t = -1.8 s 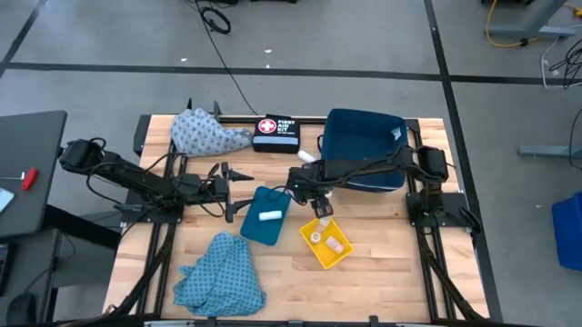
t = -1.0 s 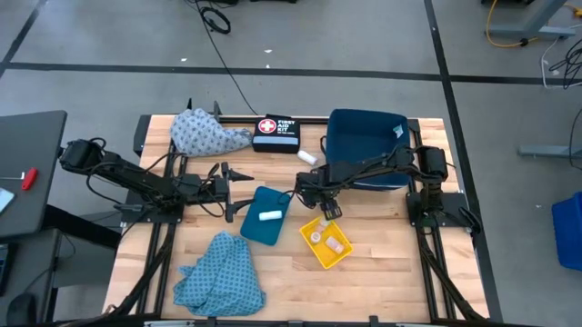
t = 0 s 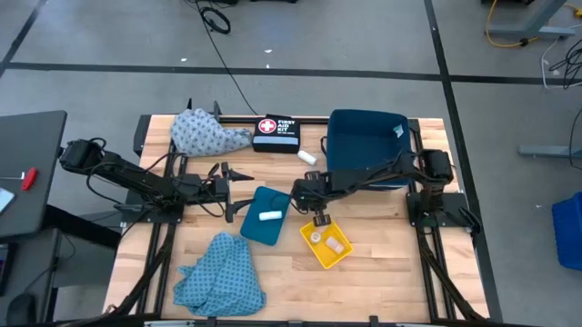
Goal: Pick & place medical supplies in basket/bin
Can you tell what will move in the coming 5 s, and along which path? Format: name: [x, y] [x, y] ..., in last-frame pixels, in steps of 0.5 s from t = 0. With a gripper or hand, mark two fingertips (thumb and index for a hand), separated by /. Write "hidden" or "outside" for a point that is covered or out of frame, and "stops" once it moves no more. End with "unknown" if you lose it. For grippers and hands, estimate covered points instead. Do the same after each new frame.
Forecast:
white gauze roll: hidden [280, 210] [276, 212] [271, 214] [266, 218] [263, 231] stops
robot's left gripper: [255, 179]/[257, 199] [255, 179]/[257, 199] [255, 179]/[257, 199] [255, 179]/[257, 199] [255, 179]/[257, 200] [255, 179]/[257, 200] [255, 182]/[257, 202] [255, 183]/[257, 203] [255, 183]/[257, 202] [259, 179]/[261, 198] [285, 168]/[286, 188]
robot's right gripper: [310, 203]/[309, 202] [283, 212]/[283, 211] [271, 220]/[271, 218] [274, 215]/[273, 212] [271, 220]/[269, 210] [268, 223]/[265, 208] [272, 216]/[266, 201] [286, 201]/[280, 184] [319, 194]/[317, 178] [353, 192]/[352, 177] [358, 192]/[357, 177]

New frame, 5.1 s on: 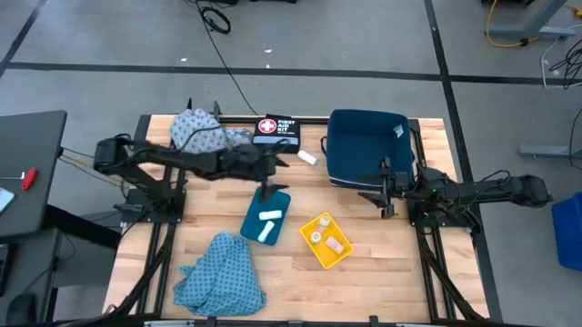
human hand: outside outside outside [279, 324]/[282, 314] [285, 325]/[287, 314] [293, 324]/[293, 312] [293, 324]/[294, 313] outside outside outside outside
robot's left gripper: [290, 166]/[290, 185] [308, 155]/[306, 172] [309, 148]/[306, 164] [302, 145]/[297, 161] [304, 147]/[299, 162] [308, 147]/[302, 159] [307, 150]/[303, 157] [303, 152]/[303, 152] [308, 154]/[305, 158] [315, 151]/[311, 165] [321, 152]/[320, 166]

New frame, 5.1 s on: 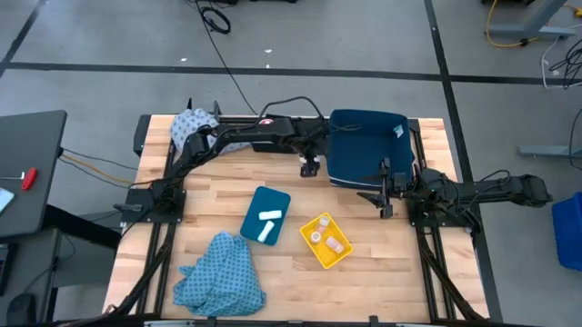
robot's left gripper: [320, 152]/[320, 166] [306, 151]/[302, 163] [315, 150]/[311, 161] [321, 159]/[320, 170] [345, 164]/[338, 176] [363, 140]/[359, 156] [340, 163]/[341, 179] [279, 150]/[283, 162] [266, 155]/[270, 168] [263, 157]/[266, 170] [262, 156]/[265, 169]
robot's right gripper: [357, 193]/[357, 178] [356, 193]/[356, 178] [356, 193]/[356, 178] [356, 193]/[356, 178] [355, 192]/[355, 177] [356, 191]/[356, 176] [356, 192]/[355, 177] [339, 190]/[339, 175] [301, 172]/[303, 158] [302, 162]/[304, 150] [310, 166]/[312, 155]

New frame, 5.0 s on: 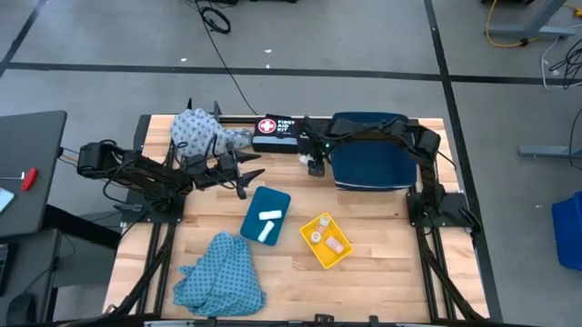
white gauze roll: [309, 160] [304, 163] [291, 169] [276, 169] [264, 172] [262, 174] [264, 177] [267, 181] [267, 185] [267, 186] [264, 202]
robot's left gripper: [262, 156]/[265, 169] [262, 156]/[265, 169] [262, 156]/[265, 169] [264, 166]/[264, 179] [261, 164]/[260, 178] [265, 169]/[265, 175] [267, 175]/[267, 177] [270, 181]/[269, 184] [269, 182]/[269, 185] [270, 185]/[270, 188] [266, 205]/[266, 207]
robot's right gripper: [310, 166]/[312, 155] [308, 168]/[308, 166] [296, 174]/[296, 173] [276, 173]/[276, 172] [265, 177]/[265, 175] [262, 178]/[262, 176] [268, 189]/[268, 178] [272, 188]/[273, 171] [278, 206]/[273, 187] [316, 207]/[315, 189] [327, 212]/[327, 195]

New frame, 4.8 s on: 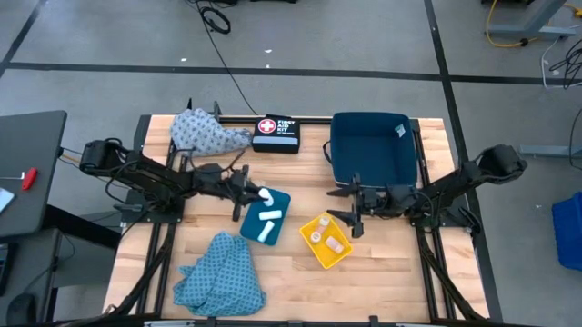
white gauze roll: [266, 196] [262, 211] [261, 217] [264, 222] stops
robot's left gripper: [269, 196]/[268, 198] [266, 213]/[266, 215] [264, 210]/[262, 220] [276, 201]/[274, 216] [284, 187]/[283, 203] [284, 180]/[284, 196] [284, 180]/[284, 196] [276, 173]/[279, 188] [253, 143]/[263, 156] [238, 127]/[250, 139] [231, 130]/[241, 143]

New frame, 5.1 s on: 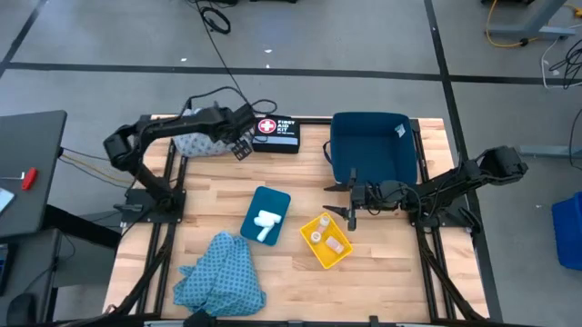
light grey patterned cloth: [206, 134] [206, 134] [206, 134] [205, 134] [207, 134] [208, 134] [236, 102] [309, 114] [352, 134] [362, 152] [361, 158]
robot's left gripper: [231, 131]/[240, 144] [222, 135]/[230, 148] [223, 142]/[230, 152] [223, 138]/[225, 140] [222, 126]/[224, 128] [221, 125]/[223, 127] [239, 98]/[240, 100] [304, 108]/[304, 111] [344, 137]/[344, 140] [351, 152]/[351, 154] [350, 157]/[350, 162]
robot's right gripper: [323, 206]/[323, 190] [323, 206]/[323, 190] [323, 207]/[323, 190] [323, 207]/[323, 190] [329, 212]/[327, 195] [362, 198]/[360, 181] [366, 199]/[365, 183] [371, 186]/[373, 169] [373, 196]/[373, 179] [380, 211]/[374, 193] [379, 209]/[374, 191]

